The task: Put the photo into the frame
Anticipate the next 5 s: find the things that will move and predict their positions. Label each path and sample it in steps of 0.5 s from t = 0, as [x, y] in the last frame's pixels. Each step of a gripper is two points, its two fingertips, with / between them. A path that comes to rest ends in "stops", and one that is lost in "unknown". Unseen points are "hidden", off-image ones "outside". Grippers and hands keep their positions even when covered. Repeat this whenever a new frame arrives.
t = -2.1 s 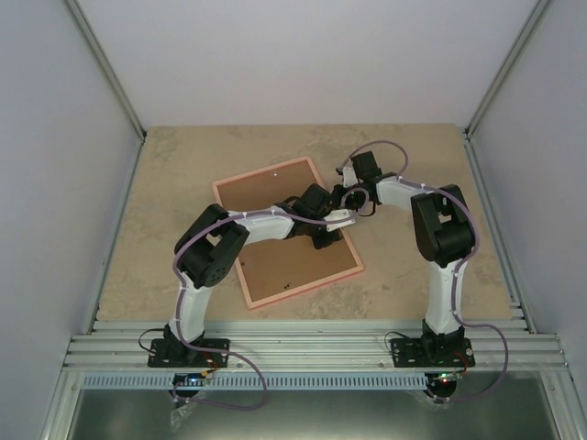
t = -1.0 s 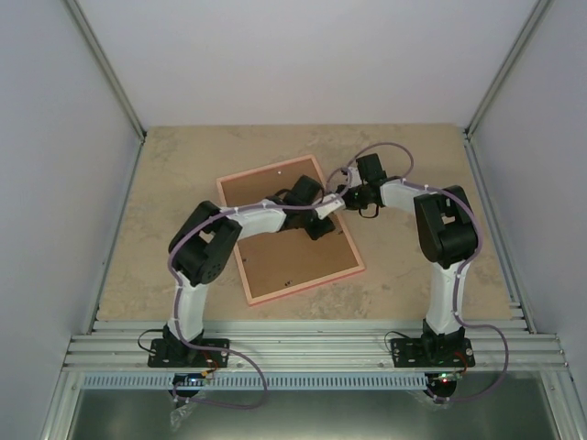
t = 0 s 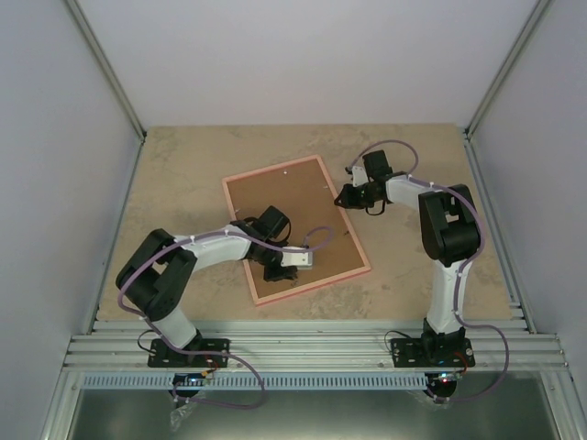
pink picture frame with photo: [293, 226] [293, 226] [293, 226] [297, 228] [309, 232] [310, 233] [308, 233] [296, 235] [275, 238] stops
robot's left gripper: [296, 272]/[295, 279] [298, 275]/[297, 283] [298, 277]/[296, 285] [274, 212]/[280, 220] [267, 178]/[278, 183] [251, 187]/[264, 190] [243, 196]/[255, 197] [252, 185]/[257, 186] [283, 177]/[285, 180] [285, 176]/[291, 185] [284, 180]/[289, 188]
robot's right gripper: [337, 203]/[341, 203] [337, 203]/[341, 203] [338, 203]/[341, 203] [350, 210]/[353, 211] [357, 216]/[365, 218] [357, 197]/[371, 197] [356, 198]/[376, 196] [359, 179]/[380, 173] [356, 198]/[372, 190] [338, 228]/[354, 217] [330, 227]/[346, 215]

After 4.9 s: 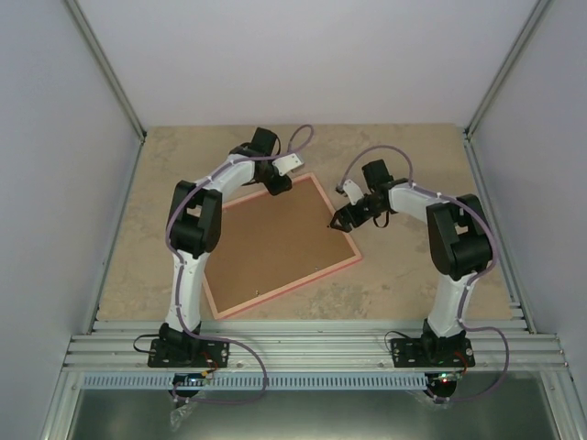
pink picture frame with photo: [271, 239] [271, 239] [271, 239] [271, 239] [271, 239] [275, 239] [285, 239] [303, 218] [311, 208] stops
robot's left gripper: [284, 180]/[289, 188] [284, 183]/[288, 189] [284, 182]/[288, 188] [284, 182]/[289, 188] [285, 182]/[287, 186] [284, 184]/[286, 186] [283, 181]/[288, 187] [280, 176]/[287, 185] [319, 237]/[324, 249] [330, 244]/[334, 253] [329, 244]/[330, 247]
robot's right gripper: [331, 225]/[347, 214] [331, 222]/[344, 214] [329, 226]/[345, 215] [329, 227]/[343, 216] [332, 224]/[340, 218] [338, 215]/[342, 212] [343, 210]/[348, 208] [366, 196]/[370, 195] [375, 193]/[379, 192] [370, 197]/[382, 194] [379, 179]/[399, 170]

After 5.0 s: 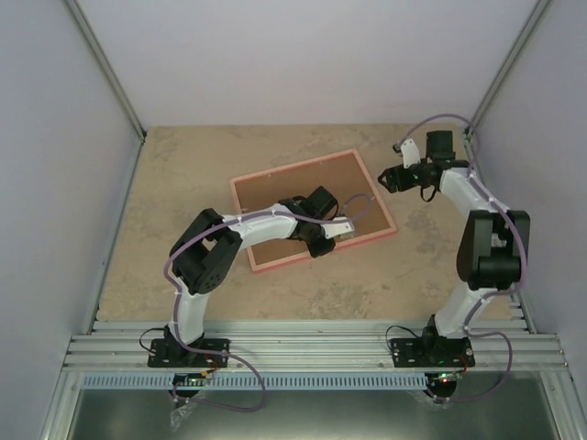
pink picture frame with photo: [310, 206] [306, 198] [305, 193] [307, 193] [310, 193] [310, 196] [312, 202] [321, 193] [333, 178] [333, 201] [328, 216]
robot's left gripper: [329, 245]/[331, 248] [326, 222]/[327, 225] [328, 221]/[330, 223] [330, 218]/[332, 221] [316, 156]/[327, 169] [219, 90]/[253, 102] [199, 106]/[235, 109] [199, 115]/[235, 118] [198, 129]/[232, 132] [195, 146]/[228, 152] [204, 178]/[234, 183]
robot's right gripper: [379, 180]/[398, 172] [370, 214]/[383, 183] [348, 236]/[347, 209] [337, 224]/[335, 209] [338, 213]/[337, 205] [333, 197]/[331, 188] [336, 210]/[334, 200] [339, 174]/[339, 166] [369, 123]/[371, 119] [362, 196]/[362, 200] [375, 194]/[376, 198]

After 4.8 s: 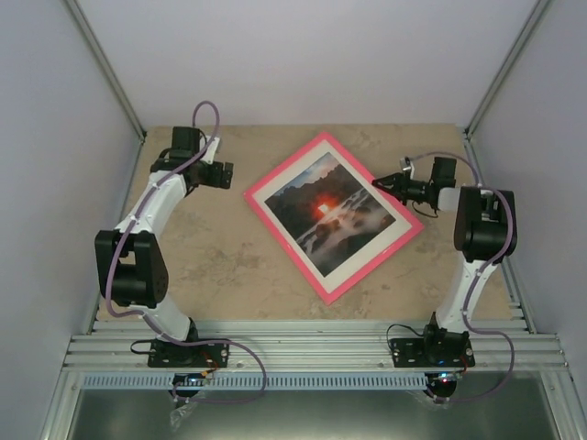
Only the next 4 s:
pink picture frame with photo: [332, 214] [322, 219] [316, 224] [313, 228] [312, 228] [304, 229] [298, 229] stops
robot's left gripper: [200, 168]/[231, 174] [209, 189]/[238, 192] [222, 208]/[247, 206] [223, 217]/[246, 213] [236, 225]/[252, 221] [243, 211]/[252, 209] [242, 210]/[251, 208] [241, 209]/[250, 207] [216, 178]/[243, 179]
robot's right gripper: [373, 183]/[374, 186] [371, 199]/[371, 202] [360, 205]/[364, 212] [356, 199]/[375, 201] [356, 226]/[371, 223] [346, 235]/[358, 231] [344, 240]/[355, 236] [341, 244]/[352, 239] [355, 227]/[374, 218]

